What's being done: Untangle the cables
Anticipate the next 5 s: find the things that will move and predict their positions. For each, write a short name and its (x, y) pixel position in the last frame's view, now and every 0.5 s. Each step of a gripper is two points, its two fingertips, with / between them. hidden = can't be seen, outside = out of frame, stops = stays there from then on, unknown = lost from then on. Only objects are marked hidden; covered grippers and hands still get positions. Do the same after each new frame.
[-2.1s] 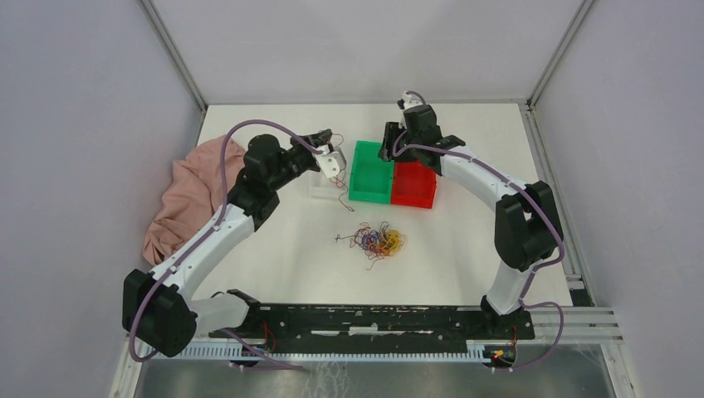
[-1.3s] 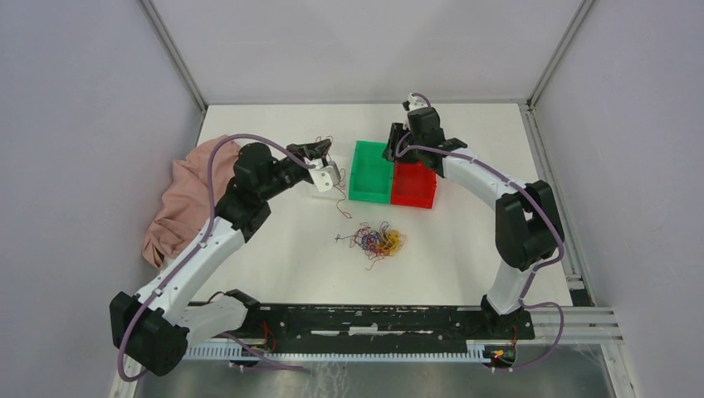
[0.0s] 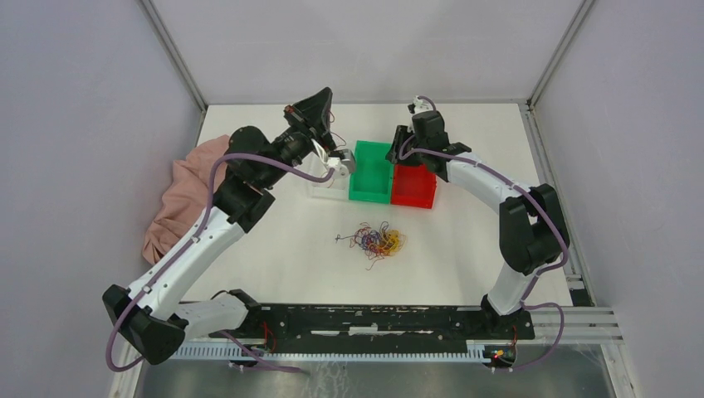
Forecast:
red cable: (336, 148) (332, 157) (332, 142) (323, 156) (321, 157) (322, 157) (333, 166) (330, 165) (330, 178) stops
robot's left gripper: (331, 91)/(331, 91) (336, 58)/(336, 58) (328, 32)/(328, 32) (299, 32)/(299, 32) (318, 54)/(318, 54) (330, 81)/(330, 81) (361, 89)/(361, 89) (361, 94)/(361, 94) (355, 95)/(355, 95) (331, 104)/(331, 104) (324, 115)/(324, 115)
robot's right gripper: (388, 156)/(397, 157) (389, 156)/(397, 157) (389, 155)/(397, 156) (390, 157)/(399, 158) (392, 156)/(400, 158) (394, 159)/(402, 160) (370, 140)/(383, 142) (331, 135)/(339, 125) (332, 136)/(332, 136) (351, 140)/(351, 140) (353, 137)/(353, 137)

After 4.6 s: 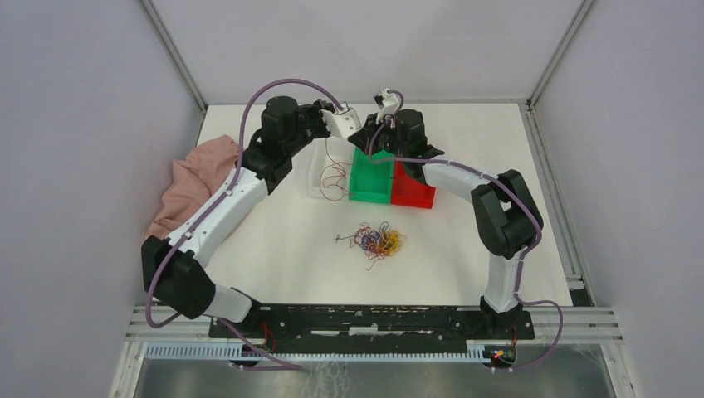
robot's left gripper: (326, 103)/(326, 103) (325, 117)/(325, 117) (326, 139)/(326, 139) (323, 144)/(323, 144) (328, 151)/(328, 151) (341, 162)/(341, 162) (338, 135)/(341, 159) (333, 135)/(336, 159) (311, 127)/(321, 148) (273, 115)/(291, 133) (268, 118)/(286, 133)
robot's right gripper: (351, 137)/(351, 137) (353, 139)/(353, 139) (341, 141)/(341, 141) (340, 152)/(354, 151) (367, 153)/(381, 154) (390, 156)/(403, 158) (389, 154)/(403, 157) (389, 155)/(404, 157) (350, 170)/(363, 159) (331, 209)/(335, 191) (332, 199)/(334, 188)

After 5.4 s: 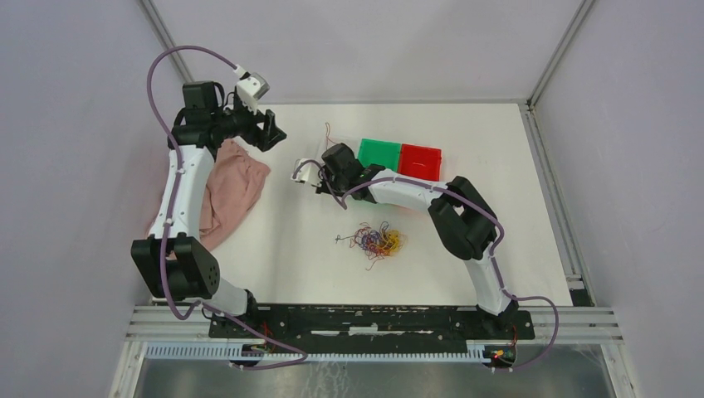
dark purple cable: (368, 237) (368, 237) (368, 237) (368, 237) (368, 237) (368, 237) (369, 237) (368, 231) (343, 215) (362, 215) (363, 217)
yellow cable: (389, 242) (389, 242) (389, 242) (389, 242) (389, 242) (389, 242) (389, 242) (388, 241) (348, 234) (364, 240) (363, 244)
red cable: (372, 244) (372, 244) (372, 244) (372, 244) (372, 244) (372, 244) (373, 244) (371, 238) (345, 220) (364, 224) (363, 226)
blue-violet cable: (372, 240) (372, 240) (372, 240) (372, 240) (372, 240) (372, 240) (372, 240) (369, 236) (344, 221) (366, 226) (366, 229)
robot's left gripper: (268, 119)/(286, 135) (269, 120)/(287, 136) (269, 121)/(287, 137) (263, 116)/(283, 135) (276, 140)/(293, 164) (333, 221)/(333, 246) (346, 233)/(345, 247) (348, 222)/(348, 222) (351, 184)/(351, 184) (355, 180)/(355, 180) (358, 173)/(358, 173)
robot's right gripper: (330, 184)/(330, 184) (327, 168)/(327, 168) (328, 180)/(335, 164) (322, 148)/(339, 123) (362, 149)/(391, 133) (392, 188)/(416, 178) (411, 202)/(431, 198) (412, 216)/(433, 212) (408, 238)/(427, 234) (376, 213)/(389, 200) (346, 201)/(353, 188)

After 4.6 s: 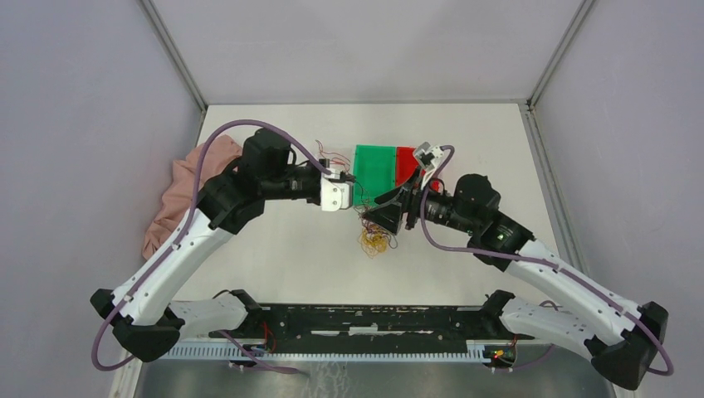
dark purple cable: (372, 217) (359, 218) (353, 212) (354, 194) (356, 174) (356, 148) (351, 121) (342, 130) (358, 131) (357, 130) (349, 130)
yellow cable: (374, 243) (359, 245) (355, 247) (359, 249) (363, 252) stops
red cable: (374, 227) (360, 226) (353, 230) (352, 224) (351, 215) (360, 195) (366, 209) (351, 208) (375, 227) (376, 229) (366, 237)
blue-violet cable: (376, 230) (362, 229) (350, 232) (346, 240) (343, 249) stops
robot's left gripper: (356, 180)/(356, 180) (358, 172)/(358, 172) (360, 162)/(360, 162) (364, 148)/(364, 148) (366, 103)/(366, 103) (351, 42)/(351, 42) outside (325, 2)/(325, 2) (343, 31)/(343, 31) (343, 30)/(343, 30) (339, 17)/(339, 17)
robot's right gripper: (364, 212)/(375, 199) (339, 202)/(346, 190) (341, 215)/(345, 208) (338, 227)/(342, 222) (341, 234)/(349, 227) (351, 236)/(360, 232) (360, 244)/(373, 238) (365, 235)/(382, 217) (344, 191)/(359, 166) (335, 192)/(347, 177) (341, 216)/(351, 208)

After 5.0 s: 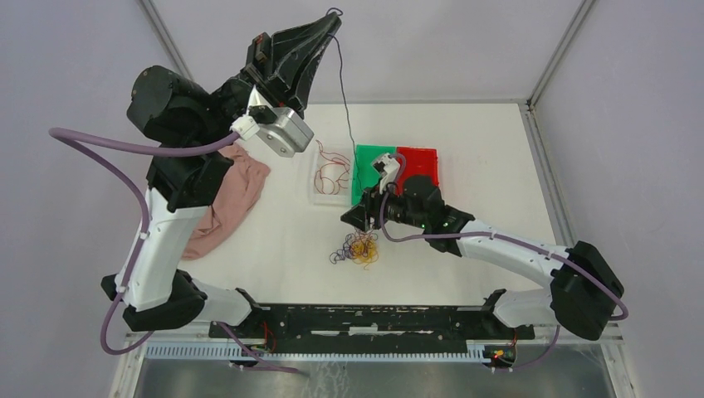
dark purple cable: (349, 130) (332, 116) (314, 114) (311, 124) (320, 136) (328, 148) (354, 179) (351, 189) (348, 182) (348, 184) (348, 178)
red cable: (365, 237) (344, 203) (349, 210) (346, 215) (350, 221) (354, 227) (370, 233) (364, 233) (354, 235) (353, 230) (351, 226)
robot's left gripper: (339, 16)/(339, 16) outside outside outside outside (311, 37)/(311, 37) (343, 174)/(346, 182) (354, 186)/(360, 207) (363, 192)/(365, 202) (359, 185)/(359, 185) (358, 175)/(358, 175)
robot's right gripper: (341, 217)/(352, 209) (349, 231)/(361, 225) (355, 238)/(370, 234) (358, 228)/(377, 213) (345, 215)/(359, 190) (343, 188)/(344, 188) (349, 171)/(349, 171) (340, 163)/(340, 163) (332, 168)/(333, 167) (352, 191)/(361, 170) (368, 218)/(378, 196)

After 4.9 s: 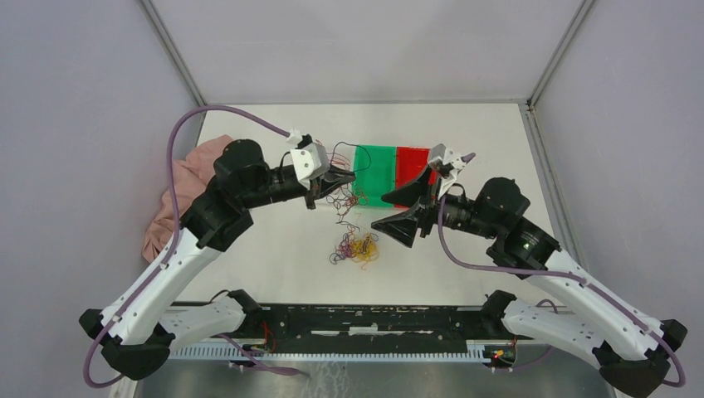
dark purple cable: (348, 177) (350, 181) (350, 171) (349, 150) (349, 140) (354, 166) (350, 172) (349, 175) (355, 174) (361, 178) (366, 186)
robot's left gripper: (356, 176)/(356, 176) (360, 181)/(360, 181) (365, 179)/(365, 179) (363, 159)/(363, 159) (360, 142)/(360, 142) (363, 168)/(363, 168) (361, 175)/(361, 175) (358, 183)/(358, 183) (359, 179)/(359, 179) (367, 180)/(367, 180) (370, 186)/(370, 186)
robot's right gripper: (372, 221)/(381, 196) (350, 200)/(359, 187) (343, 185)/(351, 176) (349, 209)/(355, 205) (357, 231)/(372, 223) (370, 218)/(382, 192) (344, 198)/(360, 173) (339, 169)/(344, 163) (364, 188)/(377, 172) (361, 207)/(375, 171) (367, 215)/(376, 173)

